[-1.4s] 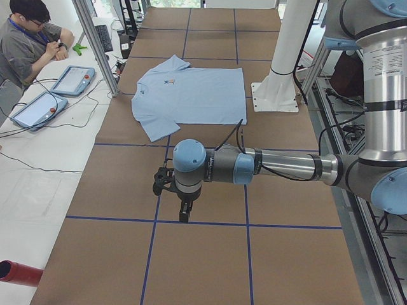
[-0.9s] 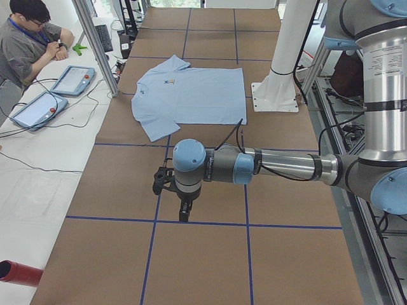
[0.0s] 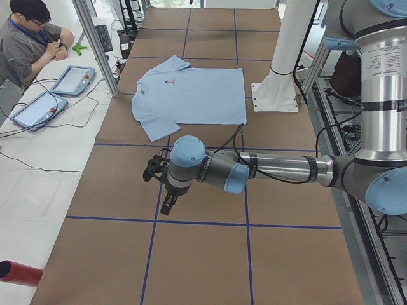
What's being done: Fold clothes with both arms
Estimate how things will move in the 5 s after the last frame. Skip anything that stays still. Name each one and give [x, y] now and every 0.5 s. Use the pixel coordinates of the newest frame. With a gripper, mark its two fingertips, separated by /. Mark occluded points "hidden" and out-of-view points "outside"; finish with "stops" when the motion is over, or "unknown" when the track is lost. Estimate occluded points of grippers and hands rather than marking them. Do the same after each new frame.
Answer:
robot's left gripper: [167, 210]/[178, 189] [143, 186]/[160, 170] [142, 184]/[160, 169] [143, 184]/[161, 169] [143, 184]/[161, 169] [143, 185]/[161, 169] [143, 185]/[161, 169] [143, 185]/[161, 170] [142, 185]/[160, 169] [142, 184]/[160, 169] [140, 180]/[158, 165]
robot's right gripper: [191, 6]/[187, 0] [184, 11]/[182, 6] [176, 38]/[177, 33] [171, 54]/[172, 49] [173, 59]/[174, 55] [174, 60]/[175, 56] [174, 58]/[174, 58] [172, 55]/[172, 55] [170, 60]/[170, 60] [171, 72]/[171, 72] [169, 76]/[171, 71]

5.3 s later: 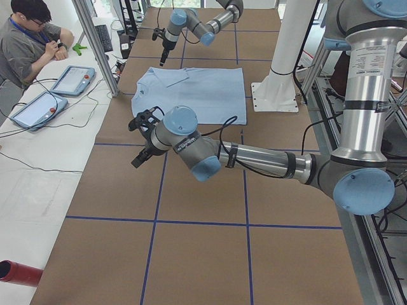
robot's left gripper: [137, 162]/[153, 148] [137, 143]/[145, 128] [143, 135]/[145, 127] [147, 139]/[149, 131] [150, 141]/[152, 134] [152, 142]/[154, 135] [153, 140]/[154, 137] [153, 130]/[153, 130] [158, 111]/[158, 110] [160, 103]/[160, 103] [162, 102]/[162, 102]
robot's right gripper: [162, 66]/[165, 58] [159, 39]/[160, 32] [165, 24]/[164, 18] [167, 23]/[166, 16] stops

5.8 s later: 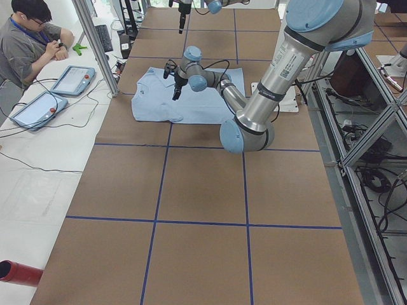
robot's left gripper: [174, 100]/[176, 88] [195, 103]/[197, 90] [222, 113]/[222, 100] [243, 120]/[241, 112] [246, 123]/[244, 116] [246, 124]/[244, 117] [245, 126]/[244, 119] [245, 126]/[244, 120] [245, 122]/[245, 122] [243, 115]/[243, 115] [240, 112]/[240, 112]
robot's right gripper: [180, 34]/[181, 29] [205, 52]/[207, 46] [228, 58]/[231, 54] [231, 58]/[235, 55] [231, 58]/[235, 55] [232, 59]/[235, 55] [232, 59]/[235, 55] [232, 59]/[235, 55] [232, 59]/[235, 55] [233, 60]/[237, 57] [236, 62]/[241, 58]

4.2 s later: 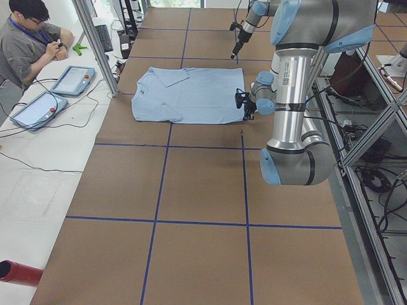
light blue t-shirt: [189, 96] [189, 96] [189, 95] [189, 95] [189, 95] [189, 95] [189, 95] [189, 94] [197, 91] [202, 89] [196, 92]
robot's left gripper: [244, 120]/[244, 120] [241, 114]/[241, 114] [239, 112]/[238, 111] [237, 111]/[237, 110] [237, 110]/[237, 110] [237, 110]/[237, 110] [237, 110]/[237, 110] [238, 109]/[238, 108] [250, 90]/[250, 89] [246, 73]/[246, 73] [207, 80]/[207, 80]
robot's right gripper: [232, 59]/[235, 56] [235, 61]/[239, 57] [238, 63]/[242, 60] [239, 67]/[243, 64] [240, 71]/[243, 68] [239, 71]/[241, 70] [239, 70]/[240, 70] [238, 65]/[238, 65] [243, 45]/[243, 45] [237, 36]/[237, 36] [217, 33]/[217, 33]

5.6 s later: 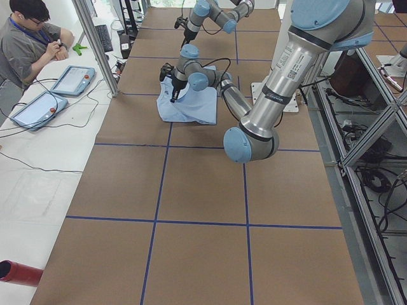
light blue t-shirt: [188, 95] [187, 95] [186, 95] [186, 95] [186, 95] [186, 95] [186, 95] [186, 95] [186, 95] [179, 102] [171, 110]
robot's left gripper: [173, 101]/[174, 101] [163, 115]/[163, 115] [161, 118]/[161, 118] [163, 118]/[165, 112] [184, 118]/[189, 106] [204, 123]/[206, 113] [206, 126]/[208, 118] [207, 126]/[208, 121] [208, 123]/[208, 123] [193, 131]/[193, 131] [153, 140]/[153, 140]
robot's right gripper: [183, 52]/[183, 52] [174, 63]/[174, 63] [173, 64]/[173, 63] [172, 66]/[174, 63] [169, 67]/[174, 59] stops

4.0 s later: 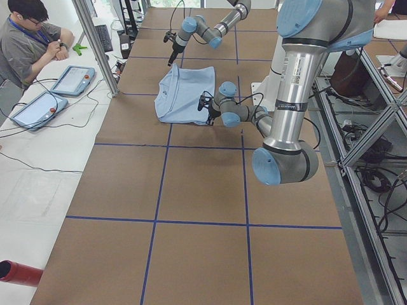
light blue t-shirt: [186, 95] [178, 103] [170, 111] [163, 118] [161, 119] [161, 119] [161, 119] [161, 119] [167, 116] [180, 109] [192, 102]
robot's left gripper: [207, 123]/[207, 123] [190, 133]/[190, 133] [149, 140]/[150, 140] [125, 142]/[125, 142] [126, 138]/[133, 130] [128, 135]/[137, 124] [129, 135]/[138, 124] [129, 135]/[138, 124] [129, 136]/[138, 125] [130, 136]/[138, 125] [130, 132]/[139, 121]
robot's right gripper: [170, 66]/[174, 59] [170, 67]/[174, 59] [170, 67]/[174, 59] [169, 67]/[174, 60] [171, 73]/[177, 67] [178, 87]/[184, 83] [181, 93]/[187, 90] [184, 95]/[189, 92] [185, 94]/[186, 94] [192, 89]/[192, 88] [222, 78]/[222, 78]

